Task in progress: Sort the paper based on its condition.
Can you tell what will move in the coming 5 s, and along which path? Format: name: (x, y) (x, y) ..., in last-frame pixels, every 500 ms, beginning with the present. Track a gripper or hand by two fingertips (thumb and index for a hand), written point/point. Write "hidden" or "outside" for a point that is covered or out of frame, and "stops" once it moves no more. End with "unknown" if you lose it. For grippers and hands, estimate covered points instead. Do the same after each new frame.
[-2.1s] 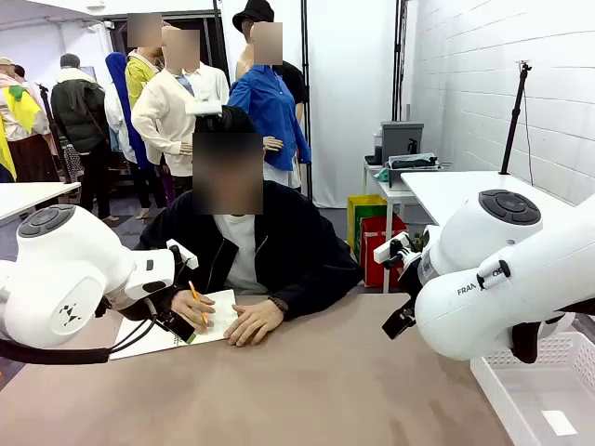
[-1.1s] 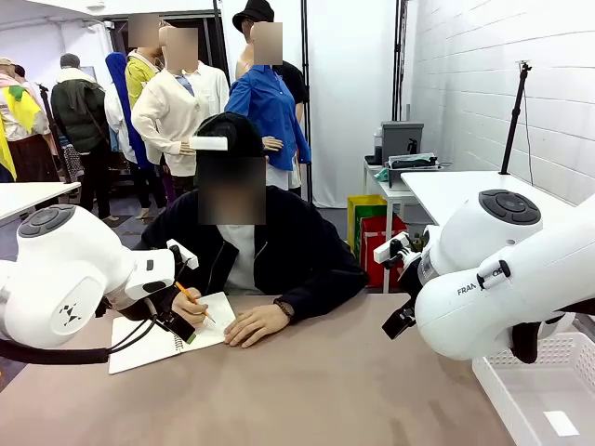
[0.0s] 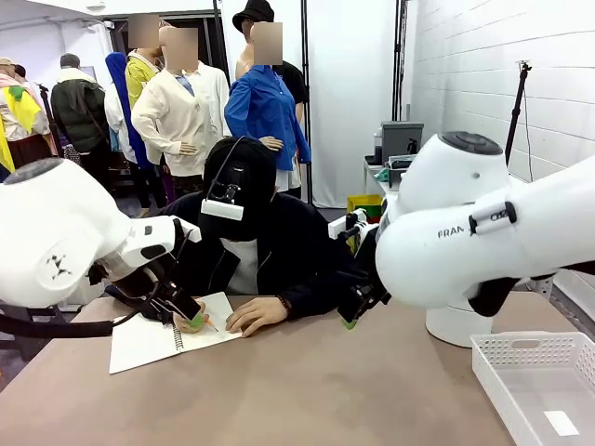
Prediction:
robot's left gripper: (202, 326)/(172, 311) (193, 302)/(166, 287) (191, 267)/(165, 254) (186, 226)/(161, 217) (180, 217)/(154, 208) (180, 217)/(155, 207) (181, 187)/(155, 177) (184, 189)/(159, 179) stops
robot's right gripper: (380, 304)/(347, 326) (379, 274)/(345, 294) (382, 219)/(348, 234) (395, 171)/(359, 183) (409, 161)/(372, 173) (409, 161)/(372, 173) (414, 161)/(377, 173) (421, 155)/(384, 166) stops

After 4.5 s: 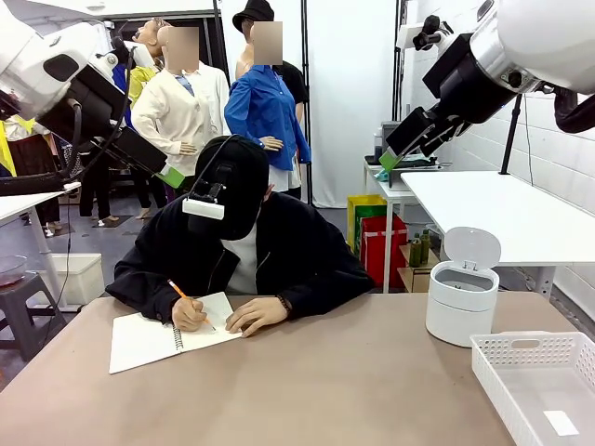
white spiral notebook: (174, 332) (174, 332) (174, 332) (174, 332) (179, 330) (190, 327) (195, 326) stops
orange pencil: (192, 305) (191, 305) (189, 305) (187, 304) (183, 310) (172, 326) (168, 333) stops
white sheet of paper: (205, 322) (205, 322) (205, 322) (205, 322) (210, 323) (222, 325) (226, 323) (225, 319) (227, 319) (238, 312) (256, 301)
hand on the left: (202, 307)/(205, 317) (200, 307)/(204, 317) (198, 307)/(201, 317) (198, 306)/(201, 316) (190, 315)/(189, 325) (172, 337)/(161, 348) (175, 338)/(163, 352) (192, 324)/(186, 343) stops
hand on the right: (234, 314)/(226, 329) (234, 314)/(226, 329) (234, 314)/(226, 329) (234, 314)/(226, 329) (229, 317)/(224, 335) (215, 326)/(219, 349) (218, 325)/(225, 344) (232, 319)/(239, 327) (237, 312)/(241, 320) (250, 309)/(254, 316) (269, 308)/(274, 315)
robot's left gripper: (184, 185)/(160, 175) (184, 185)/(160, 175) (184, 185)/(160, 175) (179, 192)/(156, 181) (152, 189)/(128, 174) (147, 182)/(123, 167) stops

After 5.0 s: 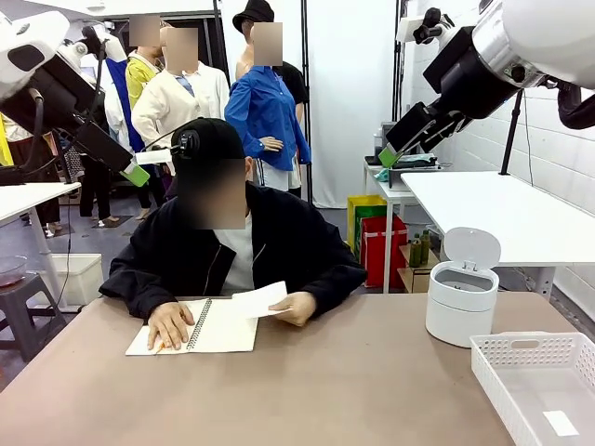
white sheet of paper: (256, 301) (252, 304) (251, 291) (237, 288) (220, 288) (203, 287) (230, 285) (269, 283) (307, 281) (338, 320) (357, 343)
hand on the left: (192, 323)/(186, 341) (192, 323)/(186, 341) (187, 292)/(184, 320) (189, 284)/(192, 310) (193, 282)/(201, 304) (196, 281)/(210, 297) (202, 278)/(213, 294) (209, 276)/(213, 291) (216, 273)/(214, 289) (215, 271)/(213, 288) (209, 278)/(205, 295)
hand on the right: (269, 308)/(274, 315) (267, 308)/(270, 314) (256, 295)/(262, 304) (236, 287)/(240, 296) (214, 280)/(216, 289) (191, 274)/(191, 281) (219, 271)/(217, 278) (259, 269)/(256, 276) (299, 267)/(295, 274) (303, 282)/(299, 292) (298, 293)/(296, 305)

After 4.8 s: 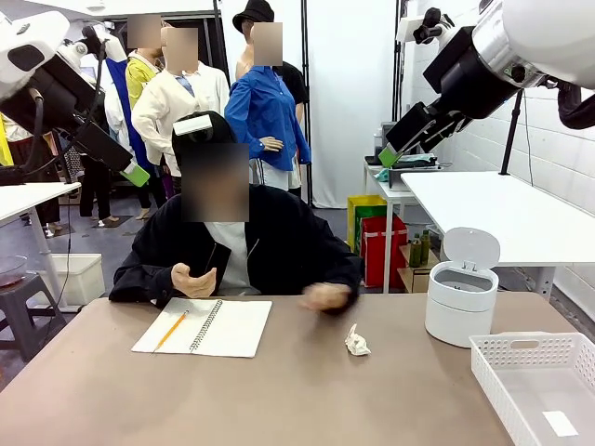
white spiral notebook: (205, 328) (205, 328) (205, 328) (198, 326) (183, 320) (167, 331) stops
orange pencil: (171, 332) (171, 332) (171, 332) (168, 307) (160, 243) (178, 278) (189, 305) (194, 311) stops
hand on the left: (215, 269)/(212, 287) (200, 291)/(196, 307) (185, 313)/(179, 328) (173, 301)/(171, 316) (163, 237)/(176, 255) (185, 279)/(194, 293) (198, 306)/(204, 318) (204, 312)/(208, 322) stops
hand on the right: (306, 291)/(302, 303) (287, 296)/(286, 309) (269, 301)/(271, 315) (250, 304)/(253, 317) (232, 303)/(232, 314) (216, 307)/(211, 322) (217, 311)/(210, 325) stops
robot's right gripper: (421, 150)/(384, 161) (421, 150)/(384, 161) (421, 150)/(384, 161) (414, 169)/(377, 180) (394, 227)/(358, 242) (388, 269)/(353, 286) (387, 270)/(353, 288) (386, 285)/(351, 300) (383, 322)/(348, 337) (372, 332)/(340, 345) (368, 339)/(336, 352)

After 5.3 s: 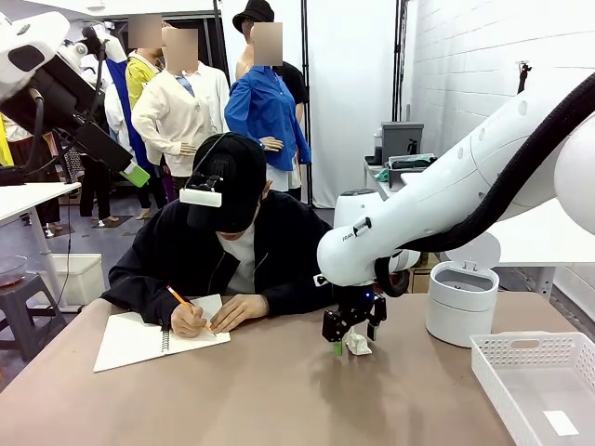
white sheet of paper: (357, 343) (357, 343) (357, 343) (361, 339) (378, 311) (411, 278) (448, 272) (471, 272) (471, 275) (471, 276) hidden
robot's right gripper: (369, 342)/(337, 355) (369, 342)/(337, 355) (367, 346)/(340, 356) (360, 349)/(350, 352) (377, 316)/(373, 317) (411, 270)/(406, 271) (454, 258)/(450, 259) (471, 276)/(468, 278) (470, 278)/(468, 280) (470, 276)/(467, 280) (471, 266)/(456, 282)

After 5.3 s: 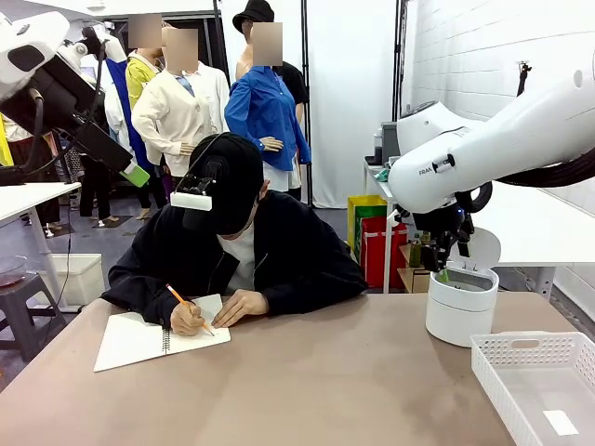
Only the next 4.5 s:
white spiral notebook: (164, 334) (164, 334) (164, 334) (164, 334) (164, 334) (167, 332) (170, 331) (176, 329) (183, 329) (183, 329)
orange pencil: (190, 309) (187, 309) (186, 309) (187, 309) (188, 309) (172, 314) (157, 318) (157, 322) (172, 325) (173, 325)
hand on the left: (199, 311)/(204, 321) (196, 311)/(201, 321) (194, 311)/(200, 321) (196, 311)/(201, 321) (197, 311)/(202, 321) (176, 320)/(174, 331) (154, 329)/(145, 341) (150, 337)/(136, 348) (167, 338)/(155, 351) (175, 334)/(168, 350)
hand on the right: (221, 308)/(213, 324) (221, 308)/(213, 324) (221, 308)/(213, 324) (221, 308)/(213, 324) (221, 308)/(213, 324) (223, 308)/(216, 327) (225, 308)/(220, 331) (213, 320)/(212, 344) (195, 332)/(196, 353) (203, 321)/(200, 338)
robot's right gripper: (465, 259)/(445, 281) (453, 261)/(432, 284) (457, 260)/(435, 283) (450, 257)/(427, 279) (418, 210)/(392, 225) (386, 176)/(361, 186) (376, 152)/(352, 162) (369, 150)/(345, 160) stops

